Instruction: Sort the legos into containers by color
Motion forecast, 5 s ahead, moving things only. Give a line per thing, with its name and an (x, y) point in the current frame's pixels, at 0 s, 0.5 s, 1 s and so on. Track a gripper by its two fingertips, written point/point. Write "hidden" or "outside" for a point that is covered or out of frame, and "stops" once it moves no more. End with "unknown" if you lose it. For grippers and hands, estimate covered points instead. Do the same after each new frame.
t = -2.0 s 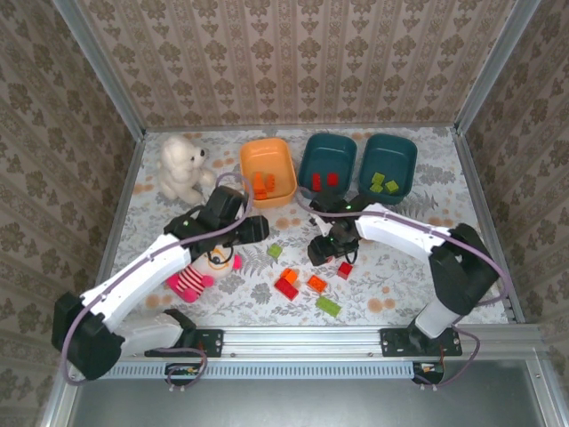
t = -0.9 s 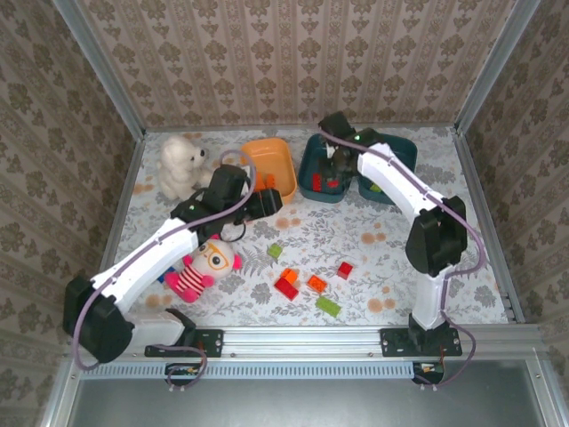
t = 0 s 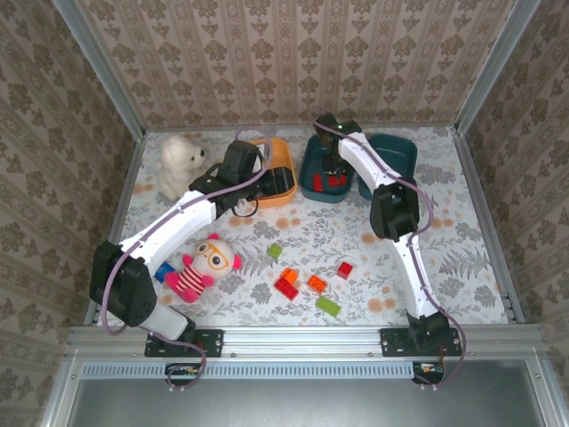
small orange lego brick: (289, 276) (289, 276) (289, 276) (289, 276) (289, 276) hidden hidden hidden hidden (282, 185) (283, 185)
robot's left gripper: (272, 184)/(290, 180) (272, 184)/(290, 179) (266, 194)/(284, 189) (242, 221)/(261, 218) (254, 258)/(273, 262) (278, 266)/(295, 275) (281, 271)/(294, 280) (285, 260)/(295, 266) (266, 171)/(276, 171) (275, 184)/(285, 182) (275, 186)/(291, 181)
robot's right gripper: (339, 174)/(345, 174) (336, 174)/(351, 174) (342, 143)/(353, 144) (327, 187)/(345, 187) (322, 251)/(339, 246) (335, 258)/(351, 254) (340, 263)/(357, 259) (338, 260)/(357, 257) (329, 206)/(352, 208) (320, 194)/(344, 197) (322, 198)/(346, 200)

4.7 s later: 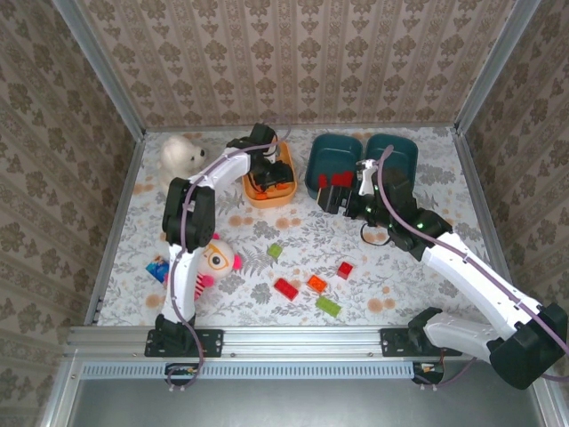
square green lego brick: (275, 251) hidden hidden hidden hidden hidden hidden (382, 165) stops
robot's left gripper: (277, 186)/(289, 182) (268, 180)/(284, 174) (229, 221)/(248, 212) (211, 254)/(229, 243) (211, 256)/(229, 245) (238, 232)/(255, 222) (290, 196)/(307, 188) (298, 186)/(314, 179) (293, 195)/(311, 190) (296, 228)/(315, 235) (303, 269)/(322, 286)
robot's right gripper: (321, 194)/(344, 197) (317, 203)/(341, 202) (279, 259)/(301, 242) (270, 260)/(289, 243) (273, 253)/(280, 246) (320, 186)/(328, 183) (383, 165)/(391, 167) (377, 159)/(389, 163) (369, 140)/(388, 147) (347, 173)/(369, 178) (362, 246)/(382, 256)

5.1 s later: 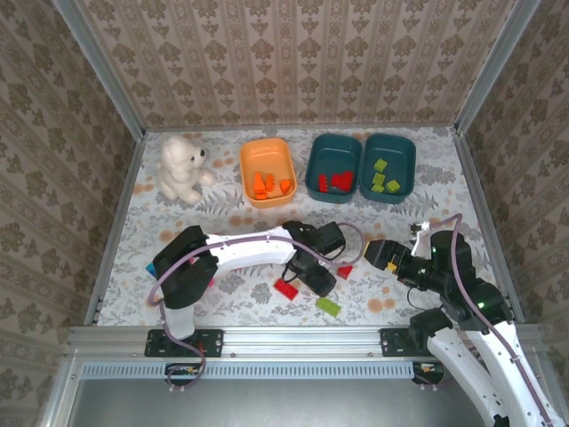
square red lego brick: (344, 270) (344, 270) (344, 270) (344, 270) (344, 270) (344, 270) (344, 270) (344, 270) (343, 265) (328, 196) (327, 167)
robot's left gripper: (303, 272)/(322, 289) (307, 277)/(326, 293) (311, 277)/(323, 286) (275, 205)/(289, 207) (270, 165)/(283, 165) (264, 168)/(283, 165) (262, 163)/(282, 157) (266, 243)/(286, 240) (263, 243)/(283, 241) (259, 210)/(280, 201) (262, 178)/(282, 167)
robot's right gripper: (363, 249)/(383, 262) (365, 255)/(385, 269) (367, 254)/(388, 268) (349, 221)/(370, 233) (315, 191)/(338, 201) (317, 192)/(340, 201) (338, 231)/(364, 242) (337, 265)/(359, 276) (341, 268)/(348, 273) (321, 188)/(329, 192) (324, 161)/(331, 165)

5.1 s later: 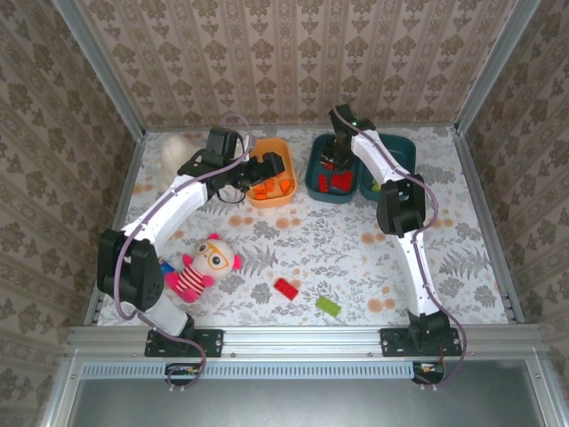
long red lego brick: (285, 288) (285, 288) (285, 288) (285, 288) (285, 288) (296, 260) (338, 176) (341, 171) (343, 166) stops
robot's left gripper: (263, 179)/(283, 169) (266, 193)/(287, 187) (248, 224)/(271, 222) (221, 255)/(244, 252) (213, 268)/(236, 263) (222, 260)/(244, 254) (261, 203)/(281, 195) (279, 179)/(298, 171) (282, 172)/(301, 164) (275, 186)/(295, 180) (251, 233)/(270, 230)
robot's right gripper: (324, 163)/(332, 166) (321, 155)/(339, 163) (301, 212)/(323, 208) (286, 299)/(306, 281) (281, 295)/(293, 284) (289, 263)/(297, 258) (332, 166)/(340, 166) (342, 159)/(349, 160) (338, 160)/(352, 163) (331, 155)/(347, 156) (307, 277)/(327, 262)

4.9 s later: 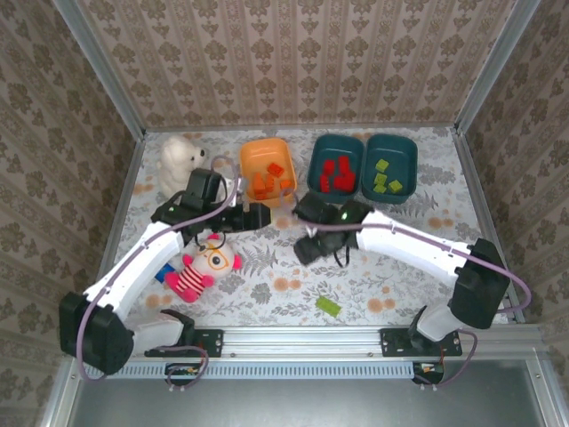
long green lego brick: (328, 306) (328, 307) (329, 307) (333, 298) (356, 249) (378, 201) (397, 165) (397, 169) (397, 169) hidden (397, 169)
robot's left gripper: (252, 222)/(271, 218) (243, 259)/(261, 257) (242, 259)/(260, 256) (242, 257)/(261, 254) (261, 242)/(280, 238) (295, 187)/(313, 182) (312, 159)/(329, 153) (316, 152)/(333, 144) (305, 161)/(323, 152) (276, 180)/(299, 171) (188, 214)/(222, 208)
robot's right gripper: (305, 253)/(325, 241) (315, 312)/(336, 293) (322, 313)/(336, 301) (325, 308)/(332, 303) (330, 221)/(339, 220) (381, 166)/(389, 167) (394, 163)/(401, 164) (390, 164)/(405, 166) (381, 135)/(399, 138) (364, 172)/(398, 177) (400, 213)/(437, 222)

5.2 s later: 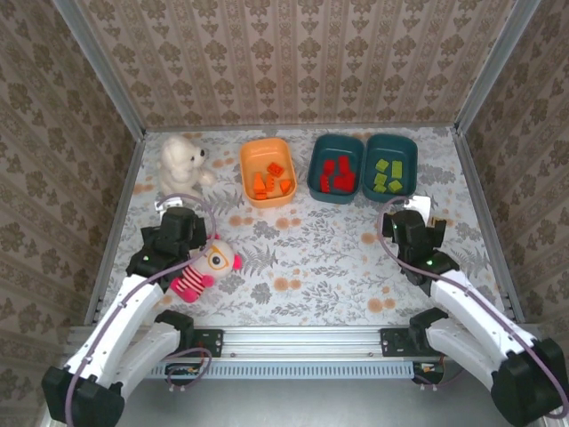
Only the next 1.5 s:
robot's left gripper: (157, 229)/(193, 223) (160, 222)/(191, 217) (165, 222)/(195, 217) (166, 202)/(197, 200)
robot's right gripper: (396, 215)/(432, 220) (390, 204)/(422, 208) (388, 198)/(419, 202) (388, 196)/(419, 199)

